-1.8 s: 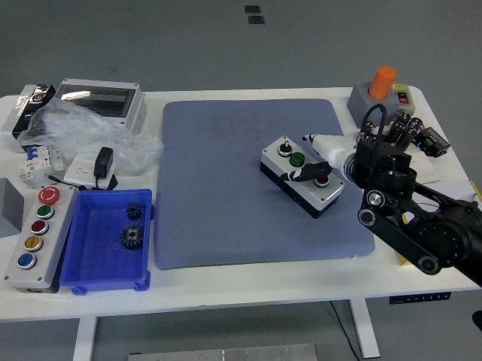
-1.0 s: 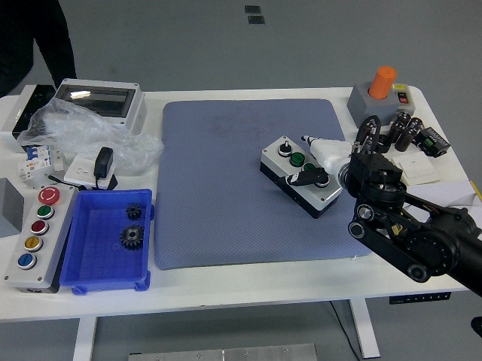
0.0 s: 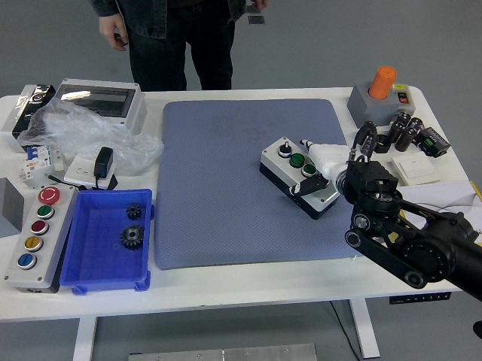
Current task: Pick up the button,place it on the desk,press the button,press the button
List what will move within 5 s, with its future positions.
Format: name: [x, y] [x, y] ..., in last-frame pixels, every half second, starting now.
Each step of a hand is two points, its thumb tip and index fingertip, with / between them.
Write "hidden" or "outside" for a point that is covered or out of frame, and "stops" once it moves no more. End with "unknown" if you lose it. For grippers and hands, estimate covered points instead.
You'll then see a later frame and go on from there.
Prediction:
grey four-button control box: [301, 178] [301, 175] [299, 166] [282, 156] [271, 166] [269, 177] [274, 182] [278, 186] stops
white robot hand: [290, 192]/[300, 142] [291, 189]/[300, 145] [292, 182]/[299, 137] [281, 176]/[275, 127] [273, 186]/[260, 139] [272, 195]/[257, 152] [277, 199]/[262, 158] [281, 203]/[267, 162] [283, 203]/[270, 163] stops
human hand on the left: [127, 42]/[124, 50] [147, 63]/[143, 70] [172, 62]/[169, 68] [184, 70]/[181, 76] stops
human hand on the right: [256, 8]/[261, 11] [282, 39]/[285, 43] [300, 62]/[304, 66] [315, 64]/[318, 68] [316, 61]/[319, 66] stops

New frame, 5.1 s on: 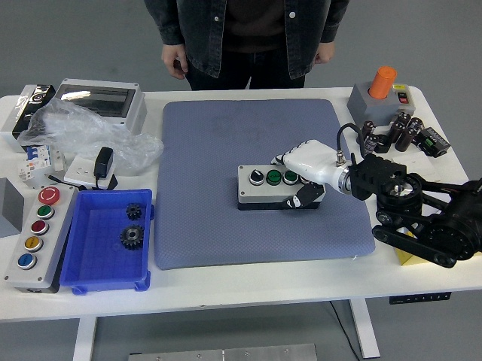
white robot hand: [284, 203]/[271, 163] [287, 204]/[272, 162] [283, 206]/[268, 162] [280, 191]/[272, 143] [296, 167]/[296, 114] [319, 166]/[323, 115] [337, 186]/[332, 137] [313, 196]/[297, 165] [319, 191]/[304, 168] [321, 195]/[306, 171] [321, 197]/[307, 172]
human hand on the left: [187, 71]/[183, 78] [188, 8]/[191, 30] outside outside [166, 63]/[169, 62] [178, 61]/[178, 68] [179, 60]/[178, 68] [179, 60]/[178, 68] [179, 60]/[178, 68] [179, 60]/[178, 68] [158, 34]/[159, 40]
human hand on the right: [313, 61]/[316, 65] [314, 60]/[317, 64] [315, 59]/[318, 62] [312, 59]/[315, 63] [311, 60]/[314, 63] [311, 61]/[314, 65] [312, 61]/[316, 65] [311, 61]/[315, 65] [311, 61]/[315, 65] [311, 61]/[315, 65] [285, 64]/[291, 66]

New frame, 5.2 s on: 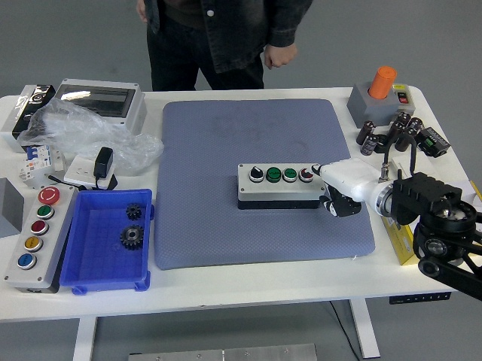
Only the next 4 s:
white robot hand: [320, 198]/[307, 172] [321, 194]/[308, 171] [320, 195]/[307, 171] [319, 179]/[304, 161] [314, 162]/[301, 142] [304, 168]/[302, 130] [298, 157]/[309, 106] [289, 143]/[305, 85] [273, 162]/[283, 98]
human hand on the right: [268, 66]/[275, 66] [101, 54]/[107, 56] outside outside outside outside outside outside outside

